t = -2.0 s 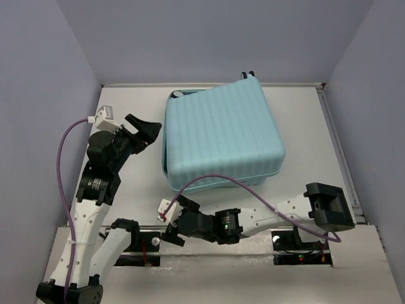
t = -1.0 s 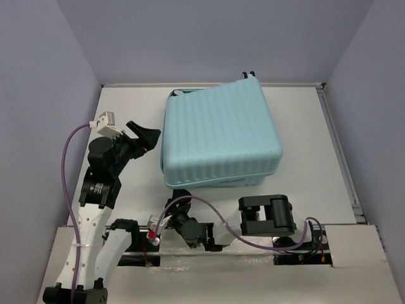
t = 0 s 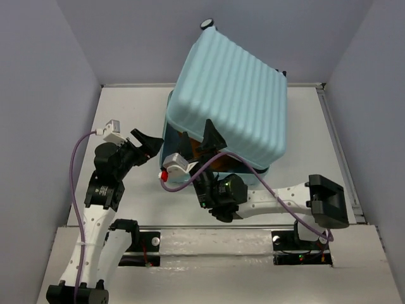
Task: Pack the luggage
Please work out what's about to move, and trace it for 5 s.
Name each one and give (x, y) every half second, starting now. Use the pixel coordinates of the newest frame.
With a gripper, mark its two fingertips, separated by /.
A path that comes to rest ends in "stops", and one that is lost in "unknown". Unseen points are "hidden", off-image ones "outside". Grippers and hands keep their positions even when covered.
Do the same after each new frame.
light blue hard-shell suitcase: (225, 112) (213, 123) (212, 125) (212, 125) (212, 125) (203, 125) (194, 124) (194, 124) (194, 124) (197, 120) (203, 115)
robot's left gripper: (147, 147)/(162, 139) (125, 138)/(142, 128) (140, 145)/(156, 136) (180, 112)/(198, 113) (227, 187)/(241, 195) (218, 192)/(227, 194) (191, 185)/(202, 183) (182, 180)/(191, 177) (186, 181)/(195, 179) (189, 179)/(199, 178) (214, 164)/(223, 164)
robot's right gripper: (184, 129)/(207, 118) (164, 153)/(188, 138) (301, 127)/(305, 127) (271, 108)/(273, 109) (274, 167)/(274, 167) (257, 163)/(257, 163) (231, 166)/(236, 165) (226, 173)/(233, 168) (222, 172)/(225, 168) (223, 174)/(224, 173) (211, 197)/(211, 197)

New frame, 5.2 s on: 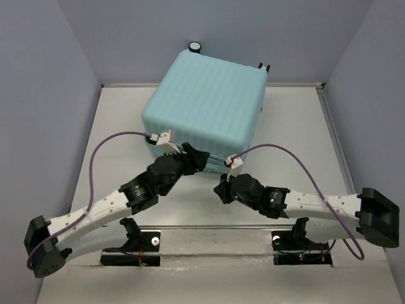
light blue hard-shell suitcase: (205, 113) (205, 113) (211, 118) (221, 127) (210, 127) (206, 128) stops
robot's left gripper: (195, 154)/(207, 152) (127, 100)/(141, 86) (142, 125)/(152, 113) (157, 155)/(167, 142) (140, 148)/(153, 135) (141, 142)/(155, 133) (152, 153)/(159, 152) (180, 159)/(184, 162) (226, 189)/(231, 194) (225, 190)/(231, 193) (224, 186)/(230, 188)
robot's right gripper: (214, 188)/(214, 188) (258, 148)/(259, 148) (259, 132)/(259, 132) (269, 131)/(269, 131) (258, 126)/(264, 127) (268, 147)/(268, 147) (267, 158)/(272, 158) (269, 165)/(274, 166) (262, 172)/(268, 173) (258, 169)/(265, 169) (258, 167)/(263, 165)

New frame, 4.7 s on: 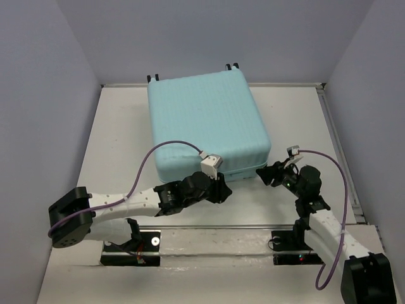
light blue hard-shell suitcase: (206, 128) (206, 127) (204, 124) (201, 123) (201, 123) (201, 123) (201, 123) (209, 129) (217, 134) (219, 135) (219, 130)
robot's left gripper: (226, 188)/(231, 190) (224, 184)/(230, 186) (219, 176)/(228, 177) (221, 168)/(229, 169) (207, 162)/(221, 162) (113, 113)/(132, 101) (149, 125)/(163, 119) (146, 124)/(163, 118) (161, 143)/(176, 140) (162, 147)/(177, 144) (166, 148)/(181, 145)
robot's right gripper: (256, 168)/(263, 166) (259, 166)/(261, 164) (258, 167)/(258, 167) (241, 178)/(241, 178) (227, 175)/(227, 175) (228, 175)/(228, 175) (226, 176)/(226, 176) (178, 186)/(178, 186) (194, 195)/(198, 192) (256, 123)/(279, 126) (248, 114)/(266, 116)

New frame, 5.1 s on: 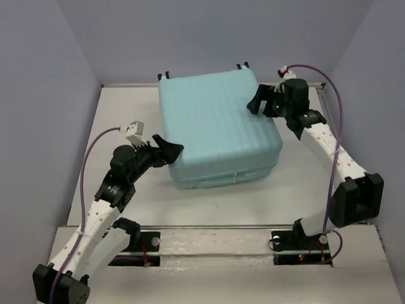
light blue hard-shell suitcase: (218, 129) (208, 123) (209, 124) (209, 124) (209, 124) (213, 124) (221, 125) (222, 123) (223, 123) (225, 123) (240, 121)
robot's left gripper: (168, 149)/(183, 146) (177, 159)/(193, 157) (177, 158)/(193, 155) (177, 158)/(193, 155) (177, 158)/(193, 155) (176, 153)/(193, 150) (171, 145)/(188, 140) (175, 145)/(192, 141) (173, 144)/(190, 140) (177, 143)/(194, 140) (196, 148)/(213, 146)
robot's right gripper: (245, 105)/(262, 107) (231, 87)/(248, 88) (265, 108)/(267, 107) (248, 164)/(253, 162) (241, 161)/(246, 159) (232, 163)/(232, 163) (236, 172)/(236, 172) (237, 169)/(237, 169) (265, 160)/(265, 160) (189, 184)/(189, 184) (209, 186)/(209, 186)

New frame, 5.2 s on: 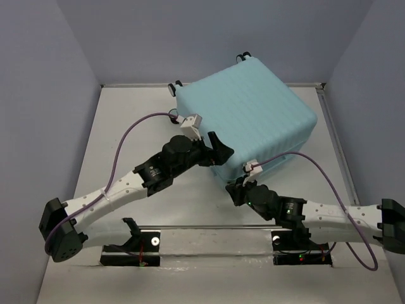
light blue hard-shell suitcase: (245, 121) (247, 123) (247, 123) (247, 123) (245, 123) (240, 125) (208, 123) (196, 115) (195, 118) (198, 117) (199, 112)
robot's left gripper: (215, 150)/(233, 150) (161, 91)/(177, 81) (172, 97)/(186, 87) (177, 96)/(189, 84) (179, 92)/(185, 85) (167, 98)/(173, 90) (132, 127)/(137, 117) (152, 134)/(153, 134) (164, 147)/(164, 147) (186, 157)/(186, 157) (170, 144)/(183, 140)
robot's right gripper: (224, 187)/(224, 187) (233, 190)/(233, 190) (233, 191)/(233, 191) (232, 192)/(232, 192) (231, 191)/(231, 191) (233, 190)/(233, 190) (232, 184)/(232, 184) (232, 164)/(232, 164) (201, 184)/(201, 184) (205, 182)/(205, 182) (196, 171)/(196, 171)

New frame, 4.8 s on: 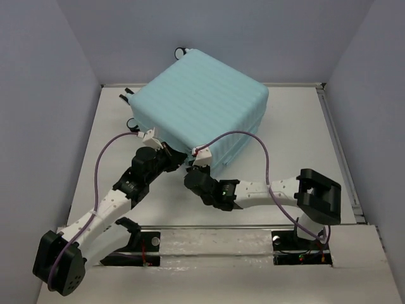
light blue hard-shell suitcase: (199, 112) (200, 112) (200, 112) (200, 112) (200, 112) (200, 112) (199, 113) (212, 117) (244, 127) (241, 130) (240, 132)
robot's left gripper: (185, 154)/(185, 154) (121, 105)/(134, 93) (122, 110)/(129, 94) (122, 102)/(128, 86) (125, 100)/(130, 86) (130, 98)/(133, 89) (129, 100)/(132, 90) (134, 115)/(138, 105) (181, 151)/(186, 145) (185, 168)/(186, 168) (238, 170)/(238, 170)
robot's right gripper: (188, 169)/(188, 169) (199, 174)/(199, 174) (199, 175)/(199, 175) (198, 175)/(198, 175) (198, 175)/(198, 175) (198, 175)/(198, 175) (198, 175)/(198, 175) (212, 171)/(212, 171) (216, 176)/(216, 176) (186, 184)/(186, 184) (231, 188)/(231, 188)

